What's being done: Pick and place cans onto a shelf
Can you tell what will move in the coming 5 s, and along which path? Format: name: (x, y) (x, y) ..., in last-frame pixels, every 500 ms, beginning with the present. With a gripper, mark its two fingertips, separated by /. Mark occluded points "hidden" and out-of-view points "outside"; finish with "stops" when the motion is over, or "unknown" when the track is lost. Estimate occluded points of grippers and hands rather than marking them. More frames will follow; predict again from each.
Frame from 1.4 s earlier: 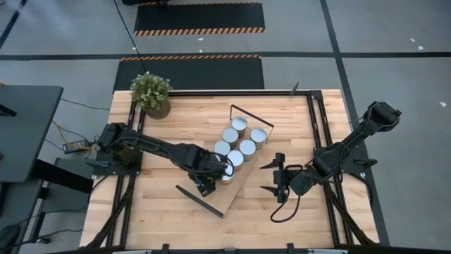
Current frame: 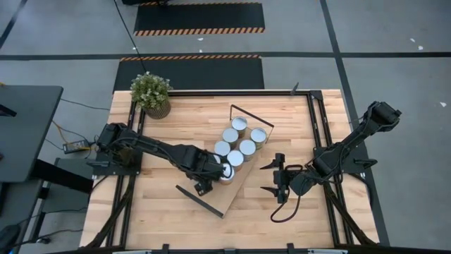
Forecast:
robot's left gripper: (194, 167)/(202, 183) (196, 170)/(203, 185) (197, 172)/(203, 188) (197, 169)/(204, 187) (199, 171)/(205, 189) (210, 164)/(209, 186) (201, 154)/(199, 176) (185, 142)/(183, 164) (175, 139)/(173, 160) (175, 134)/(175, 153) (175, 135)/(175, 155)
robot's right gripper: (261, 187)/(260, 169) (261, 187)/(260, 169) (261, 187)/(260, 169) (261, 187)/(260, 169) (261, 188)/(260, 170) (263, 191)/(261, 173) (266, 182)/(262, 164) (273, 171)/(270, 153) (278, 164)/(277, 147) (280, 157)/(280, 140) (280, 156)/(280, 139)

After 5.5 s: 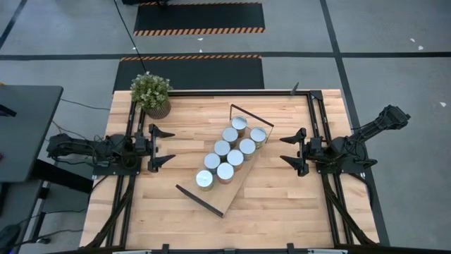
robot's right gripper: (280, 156)/(280, 139) (280, 156)/(280, 139) (280, 156)/(280, 139) (280, 156)/(280, 139) (280, 156)/(280, 139) (280, 156)/(280, 139) (280, 156)/(280, 139) (280, 156)/(280, 139) (284, 165)/(280, 147) stops

